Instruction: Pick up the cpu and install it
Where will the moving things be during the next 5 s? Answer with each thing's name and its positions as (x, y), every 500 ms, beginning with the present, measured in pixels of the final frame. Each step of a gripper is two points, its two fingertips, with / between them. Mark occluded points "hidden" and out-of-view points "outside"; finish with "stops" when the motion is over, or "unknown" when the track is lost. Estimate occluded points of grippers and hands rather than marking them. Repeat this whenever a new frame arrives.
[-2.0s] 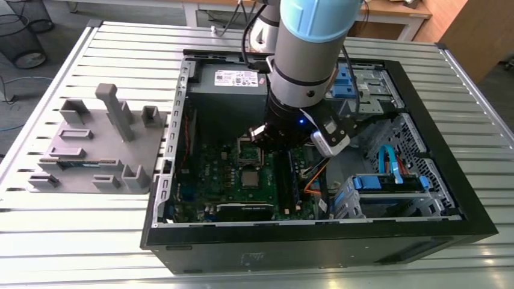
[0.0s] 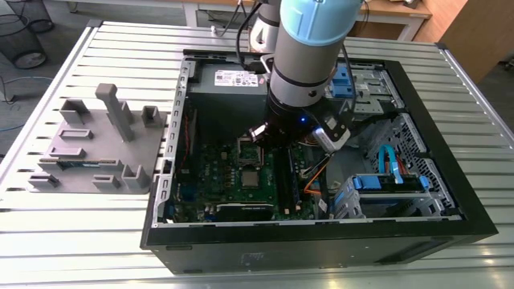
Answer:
gripper: (280, 154)/(280, 154) (280, 154)/(280, 154) (279, 152)/(279, 152) (279, 149)/(279, 150) (278, 149)/(278, 149) (277, 148)/(277, 148) (277, 148)/(277, 148) (276, 147)/(276, 148) stops

